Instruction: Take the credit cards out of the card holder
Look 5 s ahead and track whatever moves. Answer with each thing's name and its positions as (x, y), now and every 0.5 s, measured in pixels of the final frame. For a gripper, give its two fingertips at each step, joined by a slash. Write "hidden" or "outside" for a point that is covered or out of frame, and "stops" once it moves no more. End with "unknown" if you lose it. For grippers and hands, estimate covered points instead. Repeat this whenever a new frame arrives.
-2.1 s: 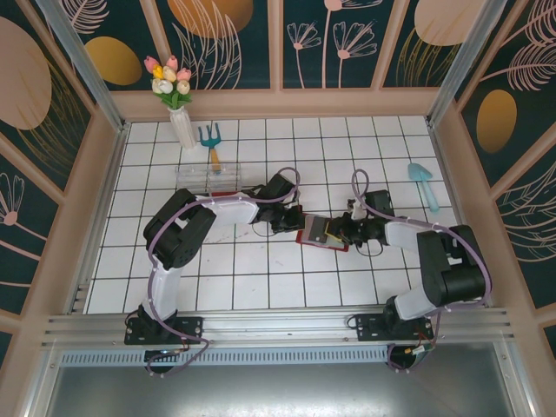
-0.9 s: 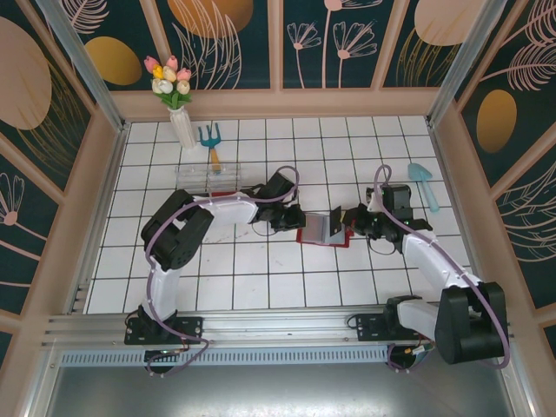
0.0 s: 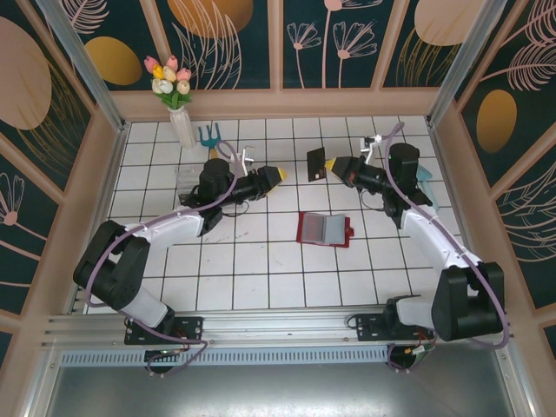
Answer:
black credit card: (316, 164) (301, 158) (295, 161) (269, 168) (243, 176) (211, 187) (196, 198) (195, 199) (195, 198) stops
robot's left gripper: (283, 180)/(288, 175) (289, 173)/(291, 170) (290, 170)/(292, 166) (290, 166)/(291, 166) (276, 168)/(276, 168) (212, 192)/(212, 191) (197, 195)/(197, 194) (193, 200)/(193, 200) (194, 198)/(194, 198) (194, 196)/(194, 195) (193, 193)/(193, 192)
robot's right gripper: (326, 164)/(326, 164) (312, 157)/(312, 157) (307, 160)/(307, 160) (306, 163)/(307, 163) (307, 165)/(316, 173) (311, 162)/(327, 169) stops

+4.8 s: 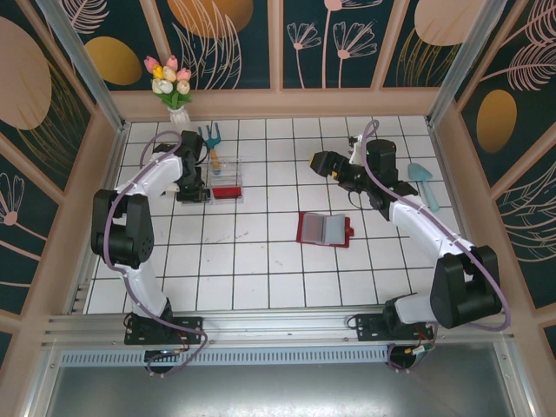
robot's left gripper: (195, 195)/(195, 194) (194, 190)/(194, 189) (196, 196)/(196, 188) (195, 184)/(198, 170) (232, 174)/(240, 165) (290, 208)/(296, 205) (301, 223)/(307, 220) (305, 226)/(310, 224) (306, 226)/(309, 225) (309, 225)/(312, 224) (314, 221)/(315, 221)
robot's right gripper: (309, 161)/(327, 168) (309, 162)/(327, 169) (308, 162)/(326, 170) (308, 163)/(326, 170) (314, 185)/(327, 189) (320, 216)/(320, 217) (318, 224)/(319, 224) (320, 224)/(320, 224) (322, 226)/(322, 226) (322, 226)/(322, 226) (318, 219)/(330, 222)

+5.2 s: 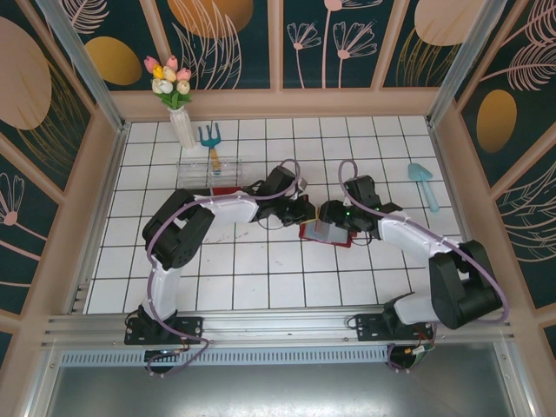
robot's left gripper: (318, 218)/(319, 218) (331, 213)/(331, 213) (327, 216)/(328, 216) (326, 217)/(327, 217) (326, 218)/(326, 218) (325, 219)/(326, 219) (320, 221)/(321, 221) (307, 224)/(315, 223) (315, 223)/(316, 223) (313, 226)/(313, 226) (313, 226)/(313, 226)
robot's right gripper: (321, 213)/(336, 216) (338, 208)/(354, 214) (329, 217)/(345, 223) (325, 219)/(341, 225) (321, 229)/(334, 233) (335, 232)/(345, 235) (338, 217)/(346, 219) (331, 222)/(333, 223) (329, 225)/(331, 226) (328, 228)/(330, 230) (325, 227)/(327, 229)

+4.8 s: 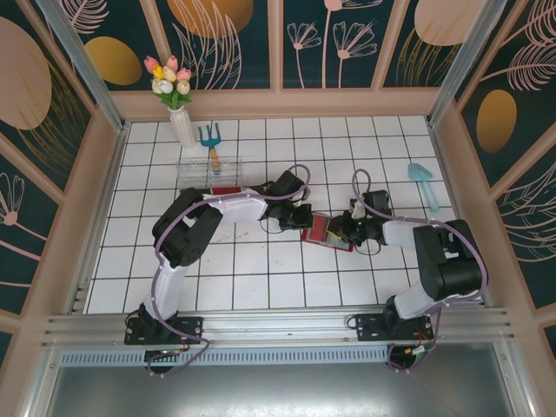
red credit card with black stripe: (320, 228) (319, 228) (329, 227) (333, 213) (316, 187) (302, 180) (300, 180) (297, 180) (295, 180) (290, 181) (265, 185)
robot's left gripper: (313, 226)/(313, 226) (312, 226)/(313, 226) (312, 226)/(312, 225) (300, 210)/(310, 206) (294, 186)/(298, 183) (296, 181)/(298, 179) (283, 179)/(287, 176) (286, 181)/(288, 179) (289, 182)/(290, 180) (286, 181)/(286, 181) (242, 172)/(243, 172)
robot's right gripper: (325, 227)/(328, 229) (326, 228)/(326, 228) (336, 227)/(336, 228) (341, 214)/(341, 214) (325, 181)/(325, 181) (311, 179)/(311, 179) (311, 179)/(311, 179) (307, 179)/(307, 179) (305, 179)/(305, 180) (304, 178)/(309, 182) (309, 171)/(326, 176)

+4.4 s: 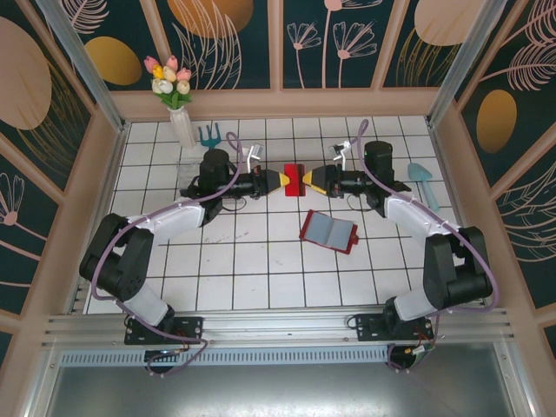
red credit card with black stripe: (295, 180) (270, 184) (245, 189) (225, 193) stops
robot's left gripper: (289, 181)/(289, 181) (253, 172)/(253, 171) (219, 182)/(219, 181) (228, 199)/(228, 198) (226, 192)/(226, 192) (227, 193)/(227, 193) (227, 194)/(227, 192) (226, 185)/(226, 177) (194, 171)/(211, 143) (142, 214)/(173, 201) (136, 201)/(166, 190)
robot's right gripper: (303, 179)/(306, 182) (307, 173)/(322, 178) (318, 162)/(338, 167) (320, 164)/(341, 169) (318, 166)/(339, 170) (318, 168)/(339, 171) (317, 168)/(339, 172) (317, 169)/(338, 173) (329, 165)/(354, 171) (371, 187)/(402, 195) (386, 188)/(416, 197)

